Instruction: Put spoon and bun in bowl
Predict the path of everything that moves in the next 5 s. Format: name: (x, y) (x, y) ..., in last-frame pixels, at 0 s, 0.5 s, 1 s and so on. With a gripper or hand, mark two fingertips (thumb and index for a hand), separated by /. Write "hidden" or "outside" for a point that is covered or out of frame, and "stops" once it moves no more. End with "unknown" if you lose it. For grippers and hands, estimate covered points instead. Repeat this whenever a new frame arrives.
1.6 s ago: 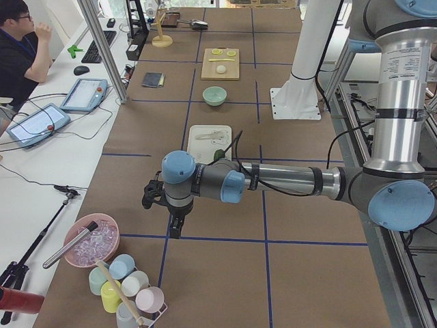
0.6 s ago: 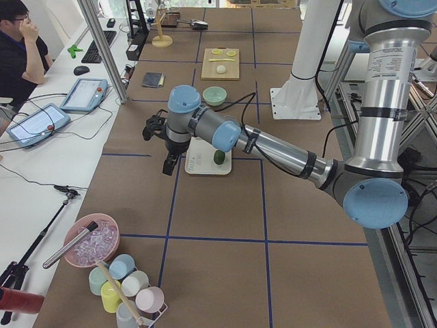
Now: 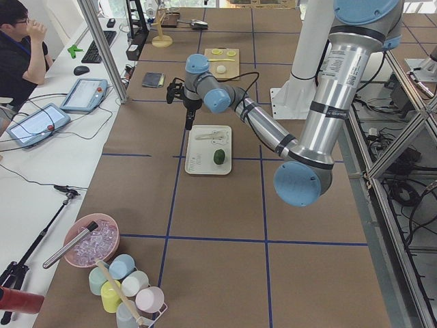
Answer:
white spoon: (210, 136) (210, 136) (210, 136) (210, 136) (210, 136) (211, 132) (211, 126) (208, 108) (205, 98) (202, 90) (203, 91)
person's right hand: (28, 24)/(30, 20) (50, 43)/(54, 40) (72, 63)/(77, 60) (83, 72)/(89, 70) stops
robot's left gripper: (188, 131)/(192, 115) (196, 133)/(198, 119) (200, 139)/(201, 126) (203, 142)/(203, 131) (204, 141)/(205, 132) (205, 137)/(205, 135) (205, 130)/(205, 128) (202, 111)/(202, 109) (200, 94)/(199, 91) stops
robot's right gripper: (207, 5)/(209, 1) (205, 11)/(207, 7) (204, 16)/(206, 12) (203, 19)/(206, 15) (203, 19)/(205, 15) (203, 19)/(205, 16) (204, 24)/(206, 20) (206, 45)/(208, 39) (215, 62)/(216, 55) (220, 70)/(221, 62) (221, 71)/(222, 63)

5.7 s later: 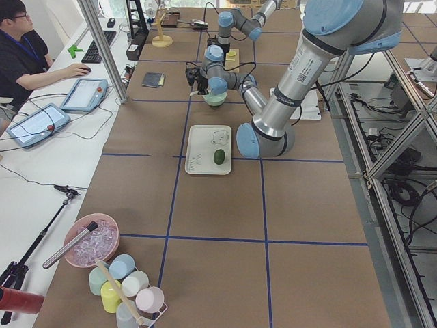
robot's left gripper: (200, 94)/(199, 92) (203, 95)/(202, 92) (203, 95)/(201, 91) (200, 97)/(197, 83) (193, 104)/(193, 91) (181, 116)/(185, 103) (173, 123)/(180, 112) (164, 131)/(173, 120) (152, 154)/(164, 142) (155, 184)/(168, 167) (166, 202)/(178, 182)
robot's right gripper: (223, 71)/(223, 68) (222, 69)/(222, 67) (221, 65)/(221, 64) (220, 65)/(220, 65) (216, 73)/(216, 72) (214, 90)/(214, 89) (213, 95)/(213, 93) (213, 94)/(215, 87) (214, 89)/(216, 81) (207, 59)/(208, 51) (202, 27)/(202, 21)

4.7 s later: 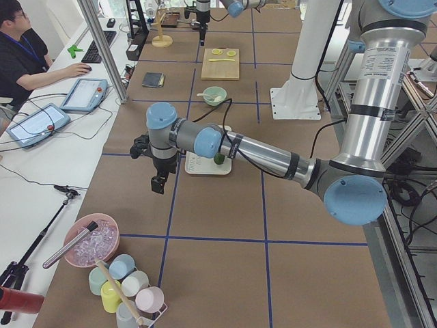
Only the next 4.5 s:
robot's left gripper: (161, 192)/(172, 173) (167, 205)/(178, 185) (170, 217)/(181, 196) (175, 233)/(185, 210) (179, 238)/(188, 215) stops
robot's right gripper: (203, 47)/(204, 40) (203, 20)/(203, 14) (210, 7)/(209, 3) (212, 5)/(211, 1) stops

